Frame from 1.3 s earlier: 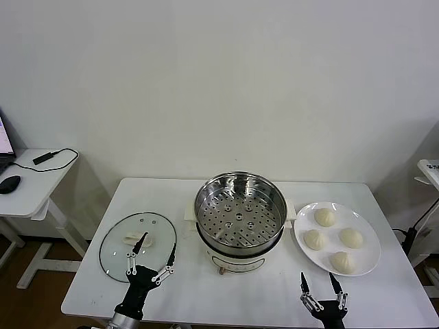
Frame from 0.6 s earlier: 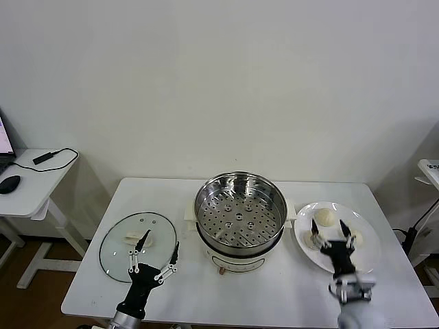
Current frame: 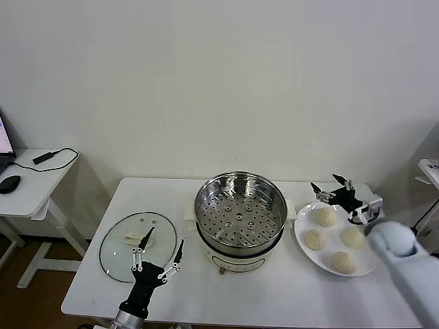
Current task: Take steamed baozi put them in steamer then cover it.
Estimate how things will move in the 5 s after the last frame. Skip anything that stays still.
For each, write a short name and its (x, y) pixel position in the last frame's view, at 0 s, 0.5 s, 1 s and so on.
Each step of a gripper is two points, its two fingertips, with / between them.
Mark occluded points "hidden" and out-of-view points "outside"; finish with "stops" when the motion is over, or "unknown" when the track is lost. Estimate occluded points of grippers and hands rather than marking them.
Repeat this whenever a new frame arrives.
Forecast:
white baozi: (325, 217) (325, 217) (325, 217) (325, 217) (324, 215) (313, 198) (283, 185) (257, 188) (246, 191) (244, 193) (242, 195)
robot's right gripper: (321, 177)/(305, 193) (321, 193)/(321, 215) (330, 202)/(334, 223) (329, 205)/(334, 224) (328, 203)/(332, 220) (302, 174)/(313, 190) (263, 176)/(282, 186) (244, 184)/(263, 189) (234, 190)/(255, 195) (242, 181)/(266, 190) (292, 182)/(309, 203)

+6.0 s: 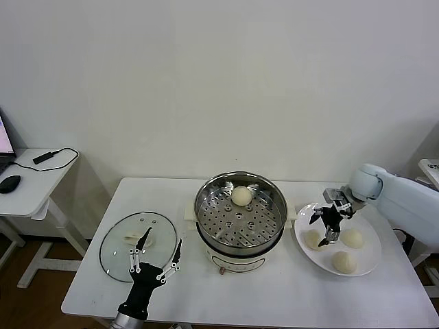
white baozi: (315, 239) (315, 239) (318, 224) (279, 204) (241, 196) (223, 206) (216, 213) stops
robot's left gripper: (149, 227)/(181, 238) (148, 227)/(180, 238) (151, 226)/(183, 238) (154, 224)/(185, 237) (158, 225)/(189, 237) (157, 224)/(188, 236) (153, 224)/(185, 236) (154, 224)/(185, 236) (154, 225)/(185, 238) stops
robot's right gripper: (314, 226)/(322, 249) (317, 229)/(322, 247) (312, 200)/(319, 218) (268, 181)/(277, 199) (229, 190)/(237, 208) (217, 200)/(224, 217) (215, 199)/(223, 222) (255, 183)/(265, 207) (320, 201)/(332, 225) (340, 233)/(353, 258) (342, 244)/(354, 269)

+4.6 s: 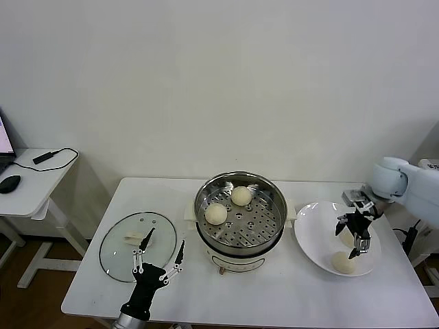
white baozi: (343, 262) (343, 262) (343, 262) (341, 254) (321, 216) (267, 198) (244, 220) (243, 235) stops
robot's right gripper: (341, 238)/(354, 262) (341, 246)/(353, 270) (341, 250)/(351, 271) (340, 243)/(349, 260) (304, 192)/(318, 208) (250, 196)/(270, 205) (234, 223)/(255, 223) (234, 238)/(256, 234) (231, 225)/(258, 222) (273, 175)/(297, 190) (344, 191)/(359, 214)

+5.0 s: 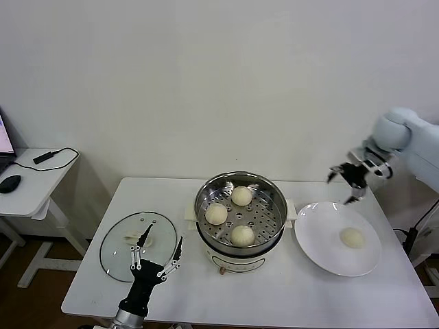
white baozi: (352, 238) (352, 238) (352, 238) (352, 238) (351, 228) (311, 192) (295, 198) (279, 205) (267, 210) (268, 213) (269, 215)
robot's right gripper: (342, 189)/(357, 211) (356, 219)/(366, 242) (355, 225)/(362, 248) (354, 228)/(358, 247) (349, 214)/(354, 231) (300, 182)/(307, 199) (266, 192)/(275, 209) (264, 199)/(273, 215) (268, 202)/(277, 219) (263, 201)/(274, 223) (238, 170)/(242, 197)

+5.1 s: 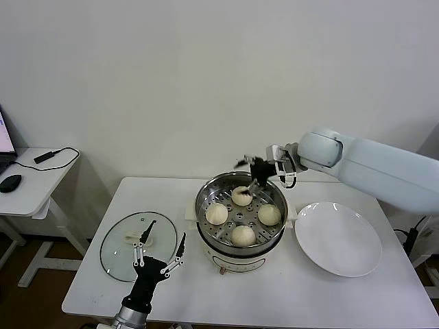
glass lid with white handle: (138, 247) (138, 247) (138, 247) (138, 247) (138, 247) (138, 247) (138, 247) (138, 247) (137, 245) (136, 239) (163, 221)
robot's left gripper: (153, 220)/(185, 233) (148, 213)/(180, 225) (139, 208)/(167, 221) (132, 218)/(146, 233) (136, 229)/(140, 243) (136, 225)/(138, 239) (139, 217)/(142, 231) (141, 217)/(143, 227) (142, 223)/(142, 225) (138, 215)/(139, 217) (143, 183)/(145, 186)
robot's right gripper: (235, 155)/(235, 182) (272, 108)/(249, 128) (333, 143)/(303, 150) (358, 188)/(327, 188) (362, 204)/(332, 203) (362, 209)/(331, 207) (364, 210)/(333, 209) (364, 209)/(332, 208) (363, 210)/(332, 209) (362, 209)/(330, 208) (363, 206)/(332, 206)

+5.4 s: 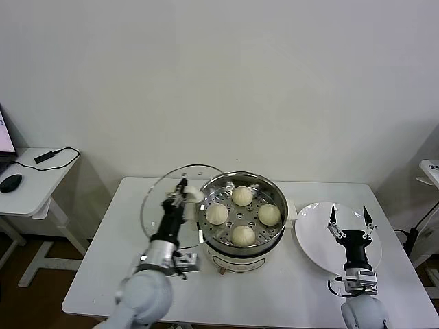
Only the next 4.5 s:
glass lid with white handle: (185, 206) (215, 205) (240, 204) (243, 207) stops
robot's left gripper: (182, 175)/(184, 178) (224, 173)/(225, 176) (241, 172)/(242, 175) (246, 176)/(246, 179) (246, 177)/(246, 180) (246, 178)/(246, 181) (245, 179)/(245, 182) (246, 176)/(245, 185) (245, 173)/(244, 193) (232, 176)/(235, 198)

